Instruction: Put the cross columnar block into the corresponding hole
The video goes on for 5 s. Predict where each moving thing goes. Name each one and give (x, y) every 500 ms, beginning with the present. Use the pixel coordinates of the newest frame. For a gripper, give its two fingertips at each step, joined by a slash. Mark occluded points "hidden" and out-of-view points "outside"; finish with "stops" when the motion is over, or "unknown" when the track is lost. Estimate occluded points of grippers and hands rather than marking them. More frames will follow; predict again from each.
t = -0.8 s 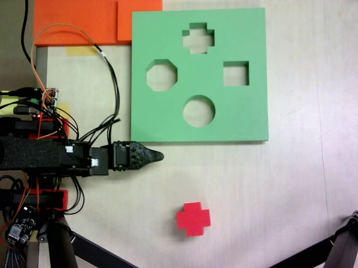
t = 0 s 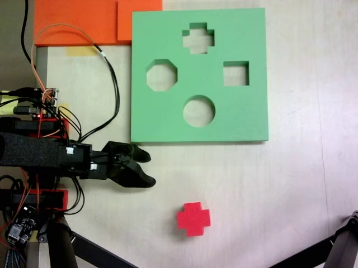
red cross-shaped block: (194, 219) (194, 219) (194, 219) (194, 219) (194, 219) (194, 219) (193, 219) (193, 219) (191, 221) (183, 193) (189, 113)
black robot gripper: (150, 159)/(155, 182) (148, 170)/(148, 197) (146, 181)/(141, 211) (149, 184)/(144, 213) (151, 186)/(147, 215) (162, 195)/(159, 225) (174, 202)/(172, 231) (184, 204)/(181, 232) (189, 208)/(187, 233) (180, 180)/(176, 206) (180, 101)/(179, 127)

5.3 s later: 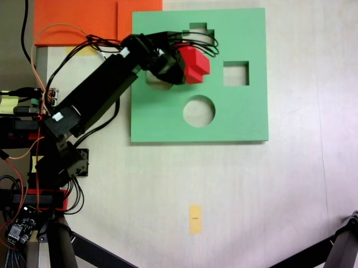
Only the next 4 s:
red cross-shaped block: (192, 64) (196, 37) (197, 34) stops
black robot gripper: (180, 53)/(182, 80) (184, 28)/(188, 55) (184, 25)/(189, 52) (186, 25)/(191, 53) (175, 39)/(187, 70) (157, 97)/(174, 123) (170, 175)/(174, 185) (163, 170)/(164, 170) (162, 167)/(163, 168)

